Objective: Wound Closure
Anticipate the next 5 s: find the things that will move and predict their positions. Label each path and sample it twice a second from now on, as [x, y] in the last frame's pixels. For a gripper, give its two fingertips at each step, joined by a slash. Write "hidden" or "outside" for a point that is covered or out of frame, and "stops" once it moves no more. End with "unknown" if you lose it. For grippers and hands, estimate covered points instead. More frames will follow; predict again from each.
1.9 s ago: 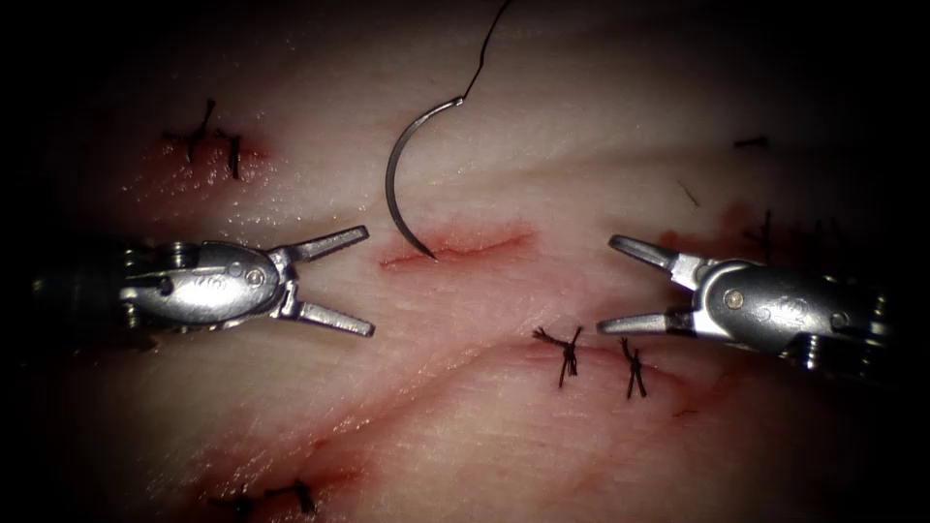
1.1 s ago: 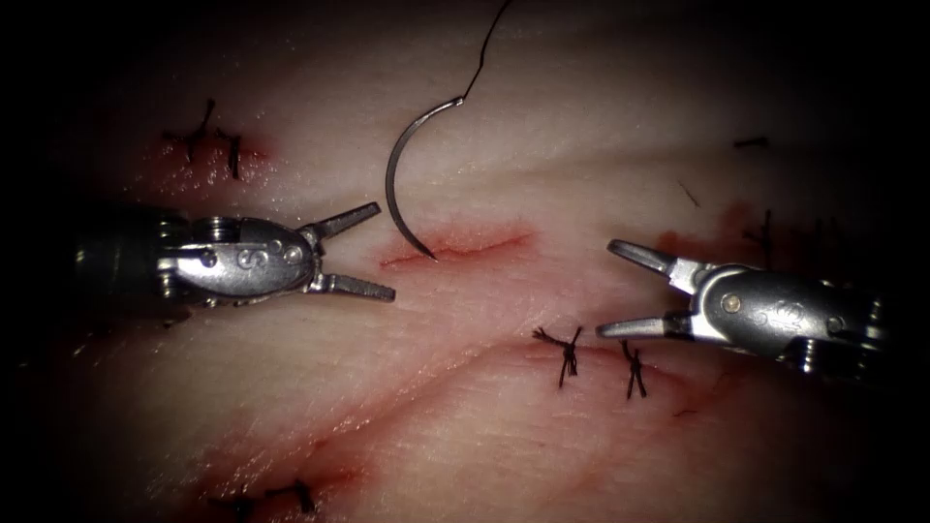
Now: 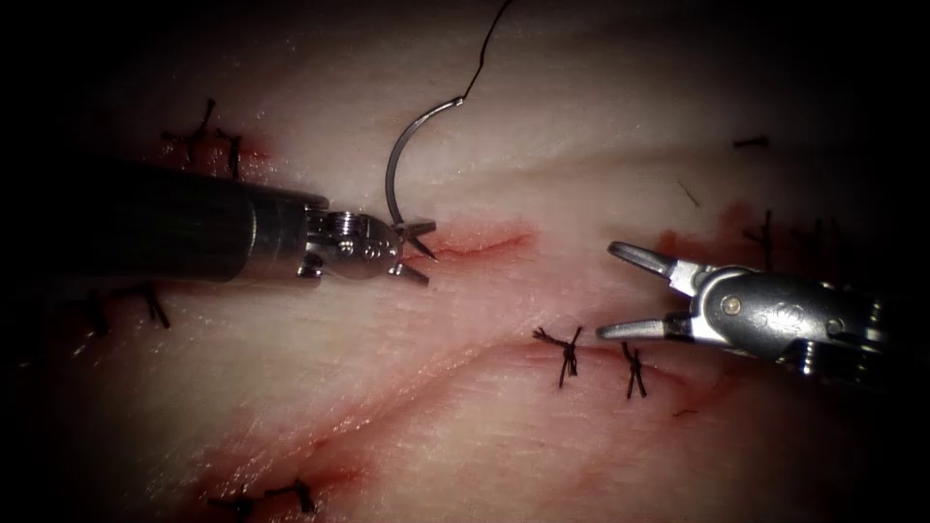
curved suture needle: [404, 166] [404, 166] [350, 161] [363, 182] [395, 216] [439, 258] [475, 292] [475, 295] [473, 277] [467, 251] [448, 192]
black suture thread: [484, 48] [484, 48] [372, 35] [402, 38] [453, 49] [517, 65] [568, 78] [570, 78] [580, 86] [585, 90] [569, 85]
left gripper: [434, 225]/[427, 280] [436, 209]/[420, 298] [432, 224]/[430, 243] [438, 260]/[435, 284] [455, 312]/[451, 339] [479, 375]/[474, 402] [499, 425]/[493, 453] [503, 424]/[497, 452] [476, 369]/[462, 447] [451, 320]/[434, 426] [434, 296]/[434, 343]
right gripper: [609, 247]/[597, 334] [609, 247]/[597, 334] [609, 247]/[597, 328] [610, 232]/[593, 312] [581, 224]/[567, 293] [532, 221]/[526, 274] [485, 220]/[487, 261] [449, 228]/[450, 270] [452, 206]/[454, 238] [451, 180]/[452, 203] [432, 135]/[433, 160]

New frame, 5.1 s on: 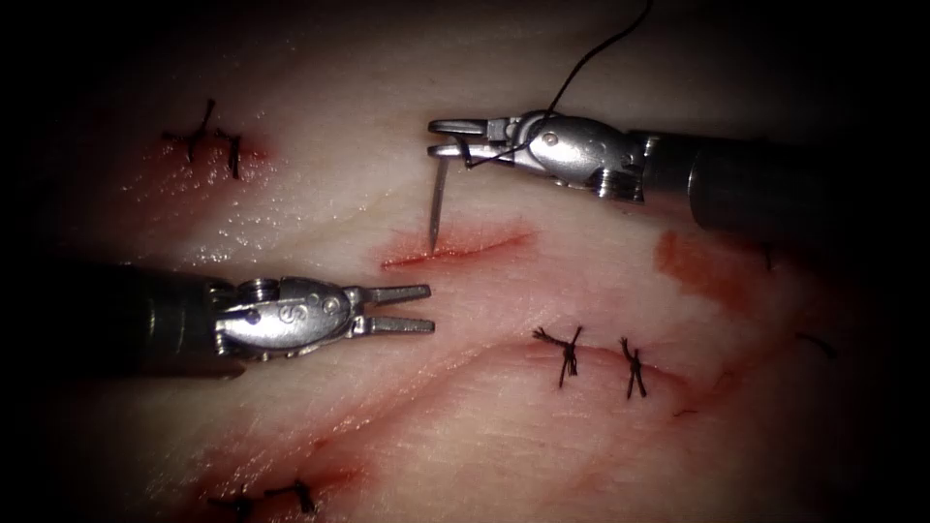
curved suture needle: [445, 180] [436, 167] [428, 157] [424, 160] [424, 165] [419, 196] [417, 227] [423, 254] [425, 274] [424, 291] [422, 296]
black suture thread: [565, 84] [559, 87] [552, 90] [546, 93] [540, 98] [535, 121] [551, 142] [561, 163] [555, 180] [552, 201] [551, 210]
left gripper: [430, 291]/[434, 327] [429, 287]/[433, 316] [428, 286]/[432, 308] [430, 295]/[434, 316] [429, 300]/[432, 322] [410, 299]/[414, 320] [405, 300]/[408, 320] stops
right gripper: [429, 126]/[429, 151] [421, 118]/[420, 143] [414, 112]/[412, 137] [409, 113]/[408, 137] [407, 119]/[406, 142] [399, 155]/[398, 177] [398, 187]/[398, 209] [407, 214]/[406, 235] [407, 236]/[406, 258] [404, 255]/[404, 282] [405, 260]/[405, 288]

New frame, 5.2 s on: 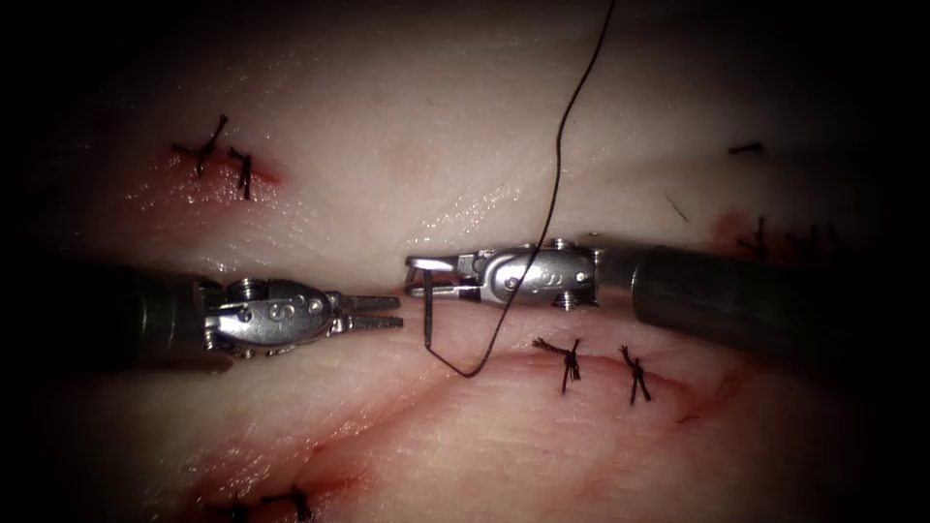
curved suture needle: [421, 298] [421, 295] [421, 292] [421, 289] [419, 286] [415, 282] [409, 277] [402, 271] [407, 268] [413, 263] [417, 255]
black suture thread: [551, 214] [555, 211] [559, 209] [562, 206] [562, 203] [560, 193] [553, 177] [542, 160] [546, 159] [550, 156] [548, 146]
left gripper: [400, 302]/[403, 323] [397, 302]/[399, 321] [394, 301]/[396, 320] [393, 301]/[396, 320] [394, 302]/[397, 321] [394, 302]/[397, 321] [394, 303]/[397, 322] [401, 311]/[404, 330] [431, 328]/[434, 346] [448, 342]/[450, 358] [442, 345]/[444, 361]
right gripper: [405, 261]/[405, 291] [406, 258]/[406, 288] [407, 255]/[407, 286] [407, 252]/[406, 284] [405, 251]/[405, 283] [400, 248]/[402, 279] [394, 240]/[395, 270] [389, 230]/[389, 260] [394, 227]/[394, 257] [398, 220]/[398, 250] [401, 206]/[402, 234]

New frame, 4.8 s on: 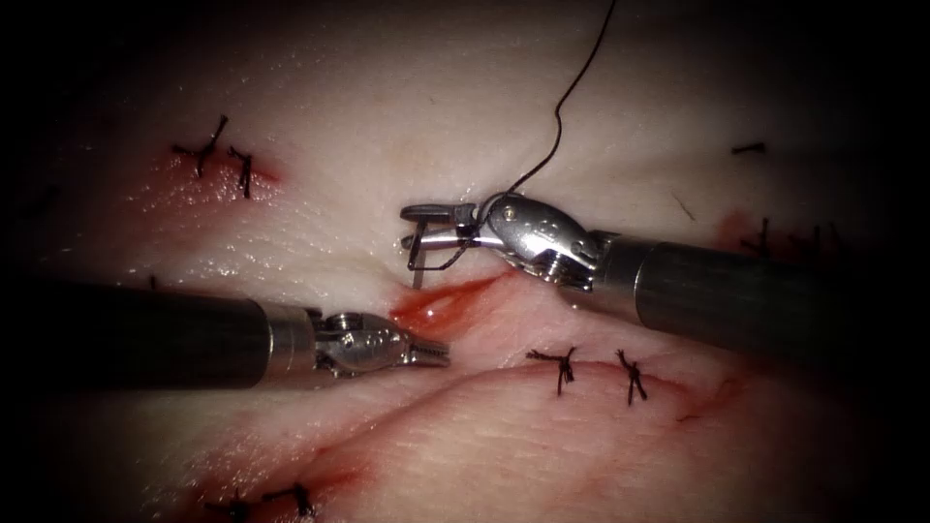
curved suture needle: [417, 259] [417, 250] [411, 244] [412, 241] [413, 237] [415, 230] [413, 228] [402, 238] [407, 242] [420, 246] [415, 250]
black suture thread: [552, 153] [542, 137] [515, 118] [512, 112] [514, 104] [512, 84] [501, 68] [482, 76] [477, 67] [494, 63] [489, 63]
left gripper: [446, 347]/[448, 362] [436, 341]/[437, 360] [436, 330]/[438, 349] [444, 320]/[446, 338] [448, 333]/[450, 351] [428, 327]/[429, 348] [402, 325]/[403, 348] [385, 329]/[384, 353] [381, 333]/[380, 357] stops
right gripper: [401, 212]/[401, 241] [400, 196]/[403, 224] [386, 192]/[387, 220] [386, 189]/[388, 216] [388, 183]/[388, 210] [391, 176]/[389, 200] [387, 178]/[387, 199] [367, 193]/[370, 214] [371, 202]/[372, 220] [397, 213]/[396, 225] [390, 217]/[388, 230]

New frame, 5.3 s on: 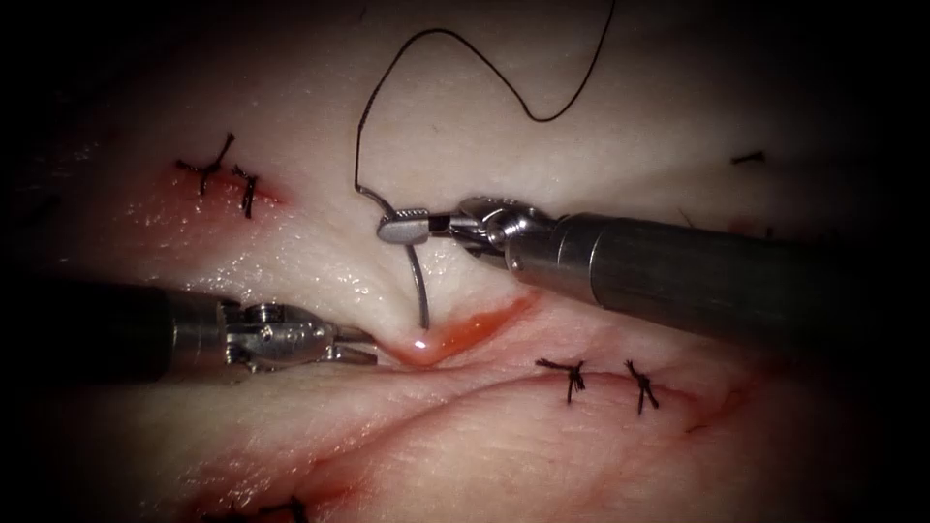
curved suture needle: [408, 253] [390, 238] [396, 203] [390, 200] [391, 200] [392, 198] [401, 204] [416, 217] [419, 219] [418, 222] [412, 234]
black suture thread: [482, 64] [455, 158] [514, 153] [505, 150] [503, 142] [501, 139] [513, 133] [532, 123] [539, 105] [539, 94] [533, 101]
left gripper: [378, 338]/[378, 360] [373, 316]/[374, 341] [374, 314]/[376, 338] [375, 314]/[377, 338] [376, 314]/[377, 338] [377, 314]/[379, 338] [377, 315]/[379, 340] [377, 318]/[378, 342] [379, 320]/[379, 345] [381, 324]/[381, 350] [382, 332]/[380, 356]
right gripper: [381, 219]/[378, 232] [403, 252]/[395, 279] [424, 205]/[411, 241] [411, 174]/[400, 220] [380, 161]/[375, 217] [365, 162]/[362, 199] [372, 173]/[369, 193] [388, 185]/[384, 203] [393, 194]/[390, 208] [392, 204]/[389, 215] [385, 218]/[382, 228]

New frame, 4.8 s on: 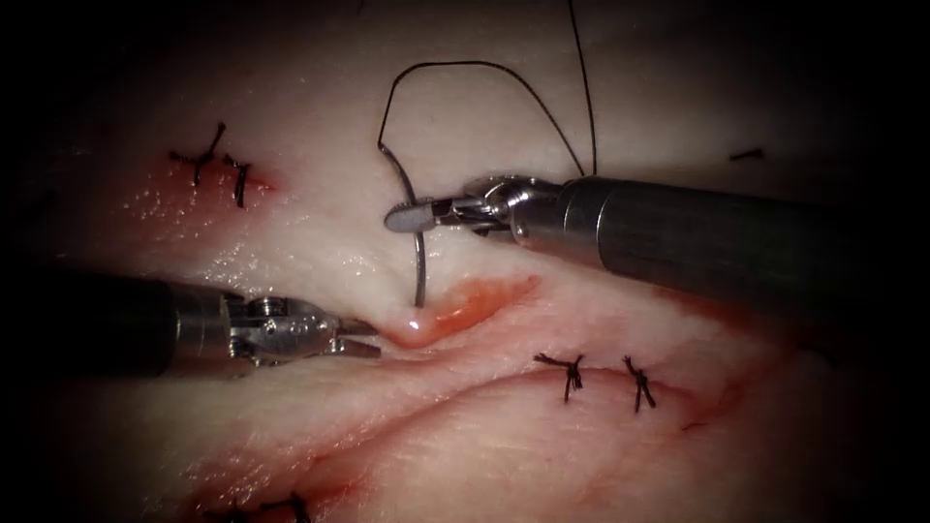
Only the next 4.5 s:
curved suture needle: [414, 228] [409, 242] [404, 256] [399, 262] [395, 235] [411, 195] [410, 196] [409, 197] [404, 216] [398, 243]
black suture thread: [536, 96] [528, 109] [521, 122] [514, 129] [514, 113] [526, 96] [524, 100] [522, 105] [516, 127] [517, 148]
left gripper: [382, 328]/[381, 353] [382, 338]/[380, 360] [381, 347]/[379, 368] [382, 351]/[379, 371] [387, 331]/[385, 357] [408, 292]/[411, 324] [406, 273]/[409, 309] [403, 254]/[407, 294] [397, 258]/[400, 305] [393, 267]/[395, 320]
right gripper: [388, 212]/[385, 222] [381, 227]/[378, 237] [375, 241]/[371, 252] [368, 247]/[364, 259] [365, 219]/[360, 230] [382, 176]/[378, 186] [382, 174]/[377, 186] [381, 173]/[377, 186] [377, 197]/[373, 210] [369, 223]/[365, 238]

